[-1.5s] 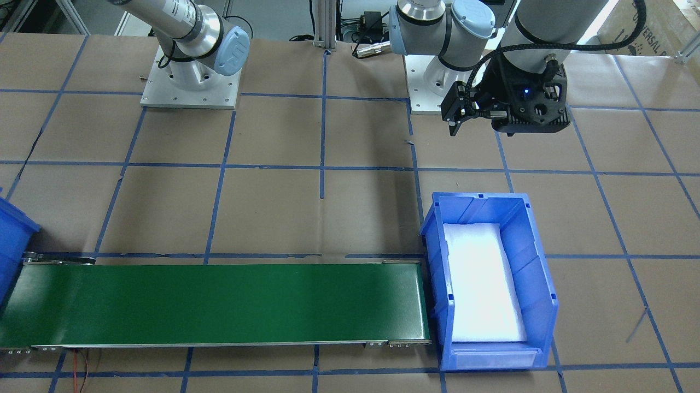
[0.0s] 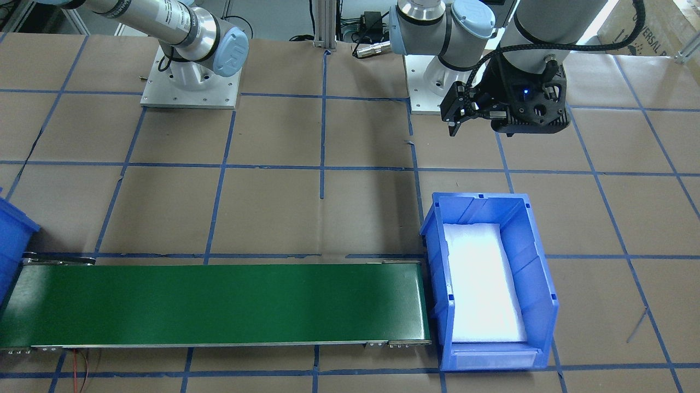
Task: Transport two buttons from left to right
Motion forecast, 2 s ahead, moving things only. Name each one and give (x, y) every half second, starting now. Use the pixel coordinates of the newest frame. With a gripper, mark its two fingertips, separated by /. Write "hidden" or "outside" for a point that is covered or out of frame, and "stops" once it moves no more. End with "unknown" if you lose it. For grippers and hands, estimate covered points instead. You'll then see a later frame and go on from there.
robot's right gripper: outside outside outside (73, 196)/(15, 187) (187, 183)/(132, 173)

